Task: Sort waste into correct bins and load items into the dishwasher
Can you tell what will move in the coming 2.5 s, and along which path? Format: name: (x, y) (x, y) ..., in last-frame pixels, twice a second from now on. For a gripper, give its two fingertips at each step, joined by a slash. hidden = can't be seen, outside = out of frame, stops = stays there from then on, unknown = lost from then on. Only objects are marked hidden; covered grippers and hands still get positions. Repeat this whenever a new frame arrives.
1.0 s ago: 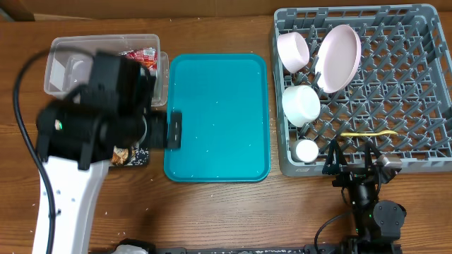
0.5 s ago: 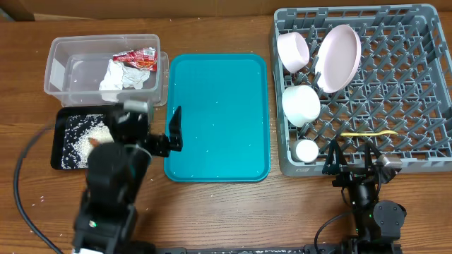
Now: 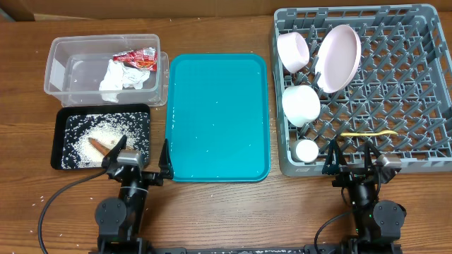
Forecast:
robot's left gripper: (127, 137)/(165, 140) (128, 149)/(165, 151) stops

